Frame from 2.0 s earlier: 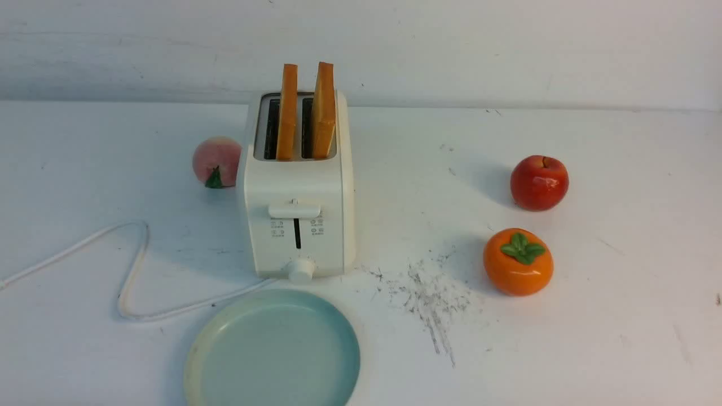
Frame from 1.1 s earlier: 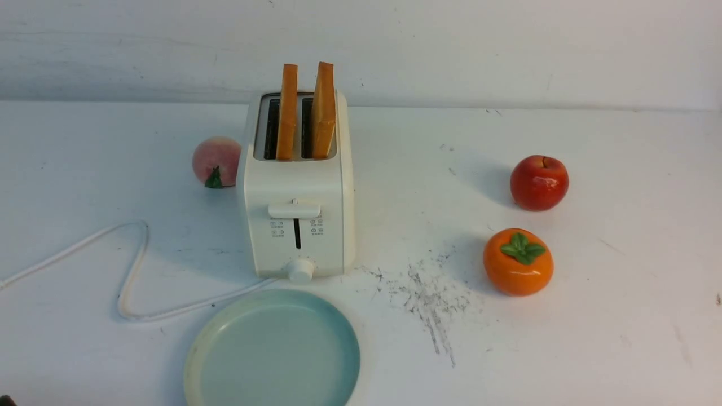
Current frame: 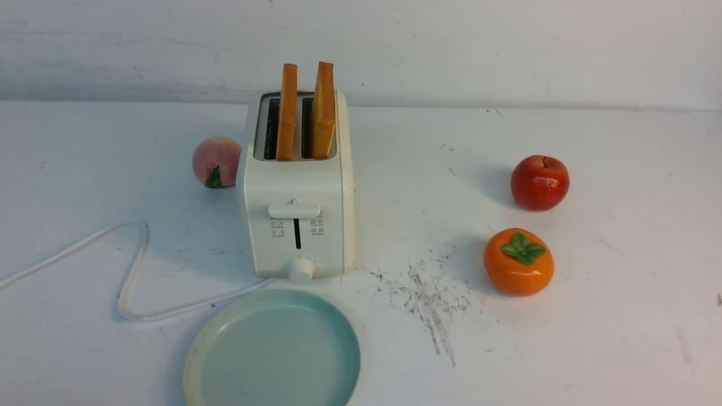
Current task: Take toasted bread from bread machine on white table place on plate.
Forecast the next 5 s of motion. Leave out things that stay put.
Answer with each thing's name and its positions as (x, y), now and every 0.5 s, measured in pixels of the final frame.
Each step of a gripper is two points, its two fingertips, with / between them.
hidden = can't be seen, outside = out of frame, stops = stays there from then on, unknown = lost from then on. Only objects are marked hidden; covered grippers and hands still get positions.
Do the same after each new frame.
toasted bread slice: (288, 116) (288, 116) (288, 116) (288, 116) (284, 116) (260, 51) (226, 100) (269, 322) (298, 338) (296, 345) (295, 353)
light blue plate: (273, 360) (273, 360) (273, 360) (273, 360) (273, 360) (273, 360) (273, 360) (276, 359) (290, 357) stops
robot's left gripper: outside outside (83, 233)/(83, 233) (251, 116)/(251, 116) (266, 121)/(308, 114) (260, 47)/(270, 45) (179, 85)/(191, 82) (238, 327)/(247, 324) (259, 352)/(269, 348) (229, 345)/(264, 342) (188, 333)/(188, 333)
robot's right gripper: outside outside (647, 348)/(648, 348) (650, 335)/(653, 335) (649, 332)/(654, 333) (648, 332)/(655, 333) (647, 332)/(656, 333) (640, 361)/(650, 363) (639, 359)/(650, 361) (645, 306)/(656, 308) (555, 217)/(565, 218)

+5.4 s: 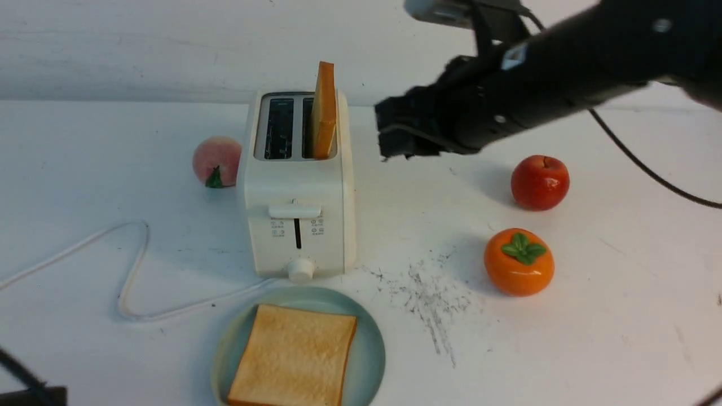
toasted bread slice: (294, 359) (294, 359) (294, 359) (294, 359) (294, 359) (263, 364) stops
toasted bread slice: (324, 115) (326, 115) (365, 41) (333, 163) (281, 339) (271, 358) (284, 369) stops
light blue plate: (298, 356) (298, 356) (298, 356) (298, 356) (298, 356) (265, 362) stops
robot's left gripper: (56, 402)/(56, 402) outside outside outside outside outside outside outside outside outside outside
robot's right gripper: (383, 142)/(404, 141) (307, 108)/(349, 111) outside (334, 167)/(346, 164) (290, 314)/(300, 310) (289, 340)/(301, 335) (325, 288)/(365, 263) (627, 22)/(627, 22) outside outside outside

